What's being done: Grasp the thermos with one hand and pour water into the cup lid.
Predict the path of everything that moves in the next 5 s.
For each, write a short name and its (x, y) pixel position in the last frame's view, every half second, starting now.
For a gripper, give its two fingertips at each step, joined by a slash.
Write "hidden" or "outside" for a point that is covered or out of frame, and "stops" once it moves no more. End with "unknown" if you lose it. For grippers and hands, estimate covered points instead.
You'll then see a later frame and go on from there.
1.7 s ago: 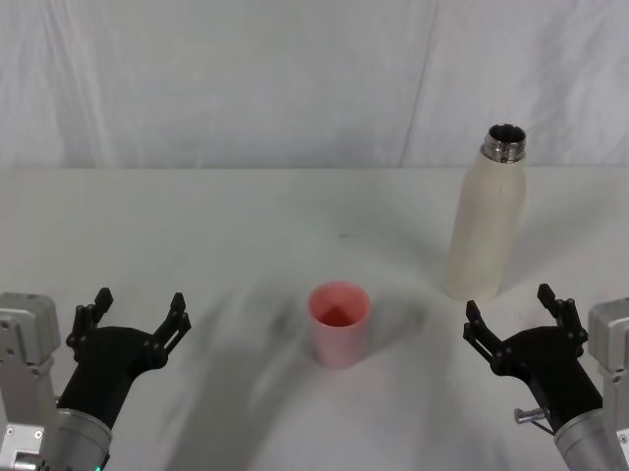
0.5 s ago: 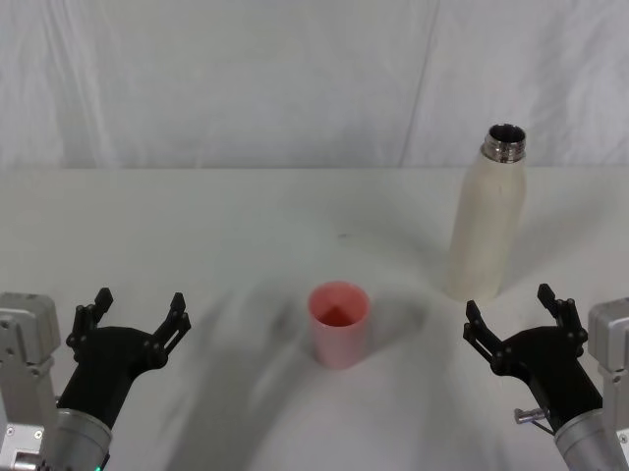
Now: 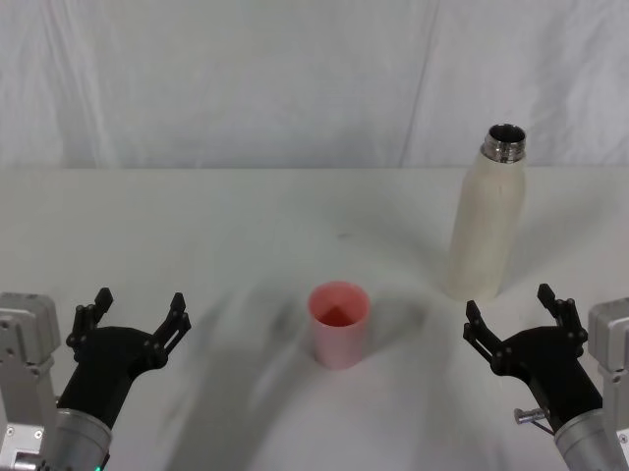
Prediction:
robot's right gripper: (471, 299)/(539, 286) (471, 299)/(539, 286) (471, 299)/(539, 286) (471, 299)/(539, 286) (475, 290)/(544, 277) (483, 258)/(549, 241) (475, 243)/(538, 222) (461, 245)/(521, 227) (459, 241)/(517, 227) (460, 236)/(518, 225) (461, 219)/(518, 209)

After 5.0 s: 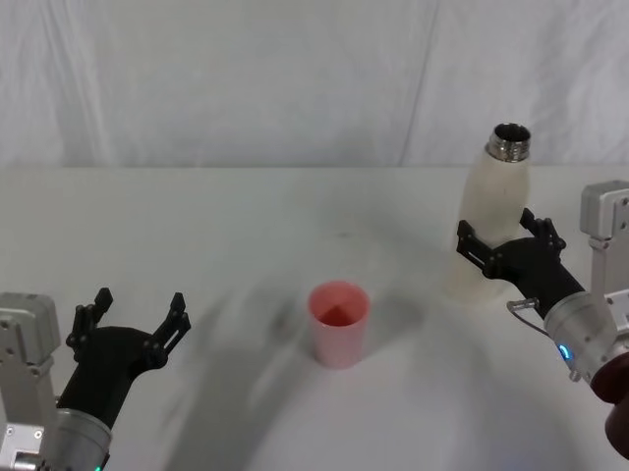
cream thermos bottle: (490, 217) (488, 217) (486, 217) (486, 217) (489, 210) (508, 174) (498, 175) (469, 199) (443, 205) (436, 212) (442, 224)
robot's right gripper: (461, 220)/(519, 210) (450, 213)/(506, 202) (450, 213)/(505, 203) (451, 213)/(505, 203) (454, 203)/(509, 190) (472, 168)/(532, 144) (471, 186)/(529, 144) (435, 222)/(484, 172) (415, 230)/(457, 176) (409, 234)/(445, 180) (422, 246)/(452, 192)

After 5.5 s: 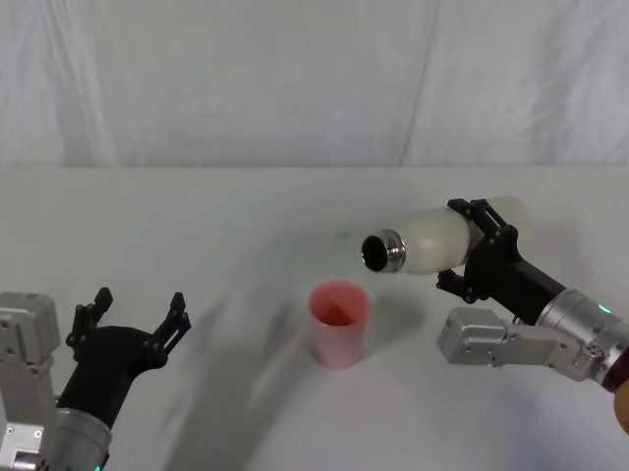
cream thermos bottle: (449, 236) (440, 236) (431, 232) (427, 232) stops
robot's right gripper: (425, 256)/(449, 202) (418, 256)/(438, 202) (410, 250)/(427, 197) (405, 252)/(421, 200) (405, 251)/(420, 199) stops

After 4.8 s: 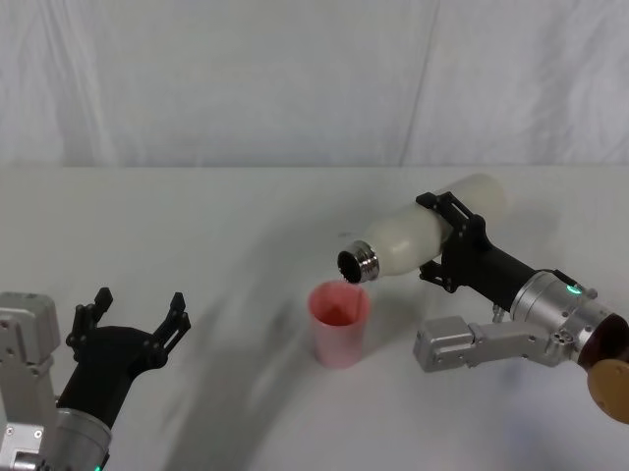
robot's right gripper: (405, 249)/(417, 198) (404, 250)/(415, 199) (403, 250)/(414, 199) (403, 250)/(414, 199) (403, 249)/(415, 198) (403, 248)/(415, 197) (402, 250)/(413, 198) (400, 252)/(411, 200) (399, 253)/(410, 202) (399, 251)/(411, 199) (400, 239)/(424, 185)

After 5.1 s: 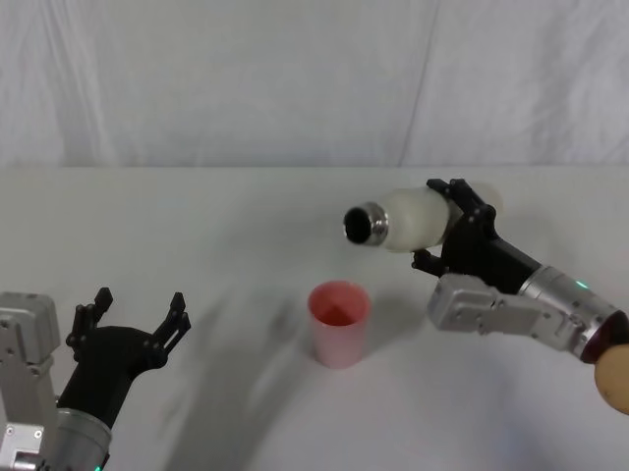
cream thermos bottle: (425, 216) (454, 203) (485, 206) (487, 212) (478, 205) (474, 205) (468, 210) (463, 213) stops
robot's right gripper: (401, 235)/(429, 181) (424, 219)/(472, 174) (452, 211)/(506, 192) (450, 212)/(503, 198) (443, 205)/(495, 189) (439, 204)/(490, 189) (434, 210)/(484, 193) (430, 212)/(480, 195) stops

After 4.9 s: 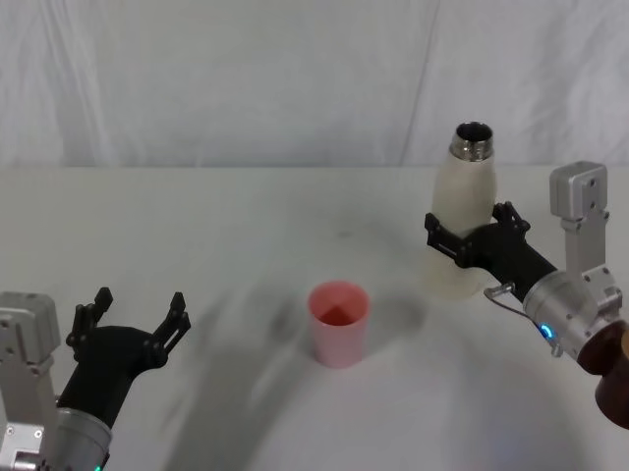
robot's right gripper: (427, 213)/(478, 196) (427, 213)/(479, 196) (427, 213)/(479, 196) (427, 214)/(479, 197) (432, 216)/(485, 199) (440, 226)/(492, 208) (453, 234)/(507, 215) (483, 234)/(541, 218) (490, 250)/(552, 235) (475, 273)/(537, 257) (453, 289)/(511, 271)

